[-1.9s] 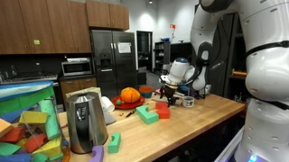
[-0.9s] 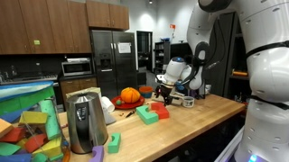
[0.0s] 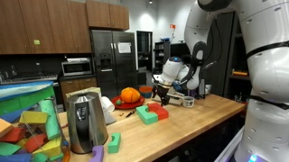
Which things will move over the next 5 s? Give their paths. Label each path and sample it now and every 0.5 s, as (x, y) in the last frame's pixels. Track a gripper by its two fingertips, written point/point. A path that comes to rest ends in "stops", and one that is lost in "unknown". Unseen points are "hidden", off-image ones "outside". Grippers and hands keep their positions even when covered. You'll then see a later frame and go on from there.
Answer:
gripper: (154, 98)/(161, 106) (151, 98)/(159, 106) (151, 97)/(158, 106) (150, 95)/(157, 103) (153, 95)/(161, 104) (160, 97)/(169, 106) (160, 98)/(170, 108) (159, 100)/(170, 110) (157, 102)/(168, 113) (154, 103)/(166, 113) (154, 103)/(166, 114)

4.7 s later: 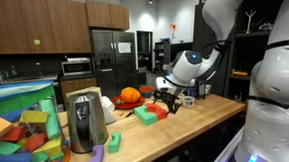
gripper: (154, 103)/(166, 113) (156, 107)/(168, 117) (160, 118)/(174, 125) (158, 118)/(172, 124) (148, 116)/(163, 123) (151, 103)/(168, 107) (154, 95)/(172, 98) (152, 96)/(170, 99) (140, 101)/(159, 105) (134, 107)/(152, 111) (130, 101)/(146, 105)

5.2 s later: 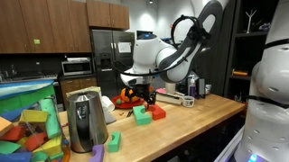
gripper: (131, 103)/(147, 108) (132, 105)/(147, 110) (133, 112)/(148, 119) (128, 112)/(141, 120) (126, 114)/(138, 122) (129, 116)/(140, 124) (132, 118)/(143, 126) (133, 118)/(144, 126) stops

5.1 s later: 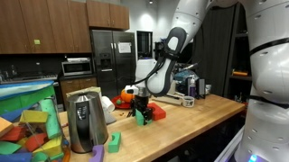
green foam arch block: (142, 115) (143, 115) (144, 114) (145, 114) (146, 113) (147, 113) stops
gripper: (134, 116)/(145, 124) (134, 116)/(144, 124) (136, 116)/(147, 123) (137, 115)/(148, 122) (138, 114)/(149, 120) (139, 114)/(150, 120) (141, 113)/(153, 119) (140, 114)/(152, 119) (132, 116)/(145, 122) (129, 105)/(140, 112) (135, 92)/(145, 101)

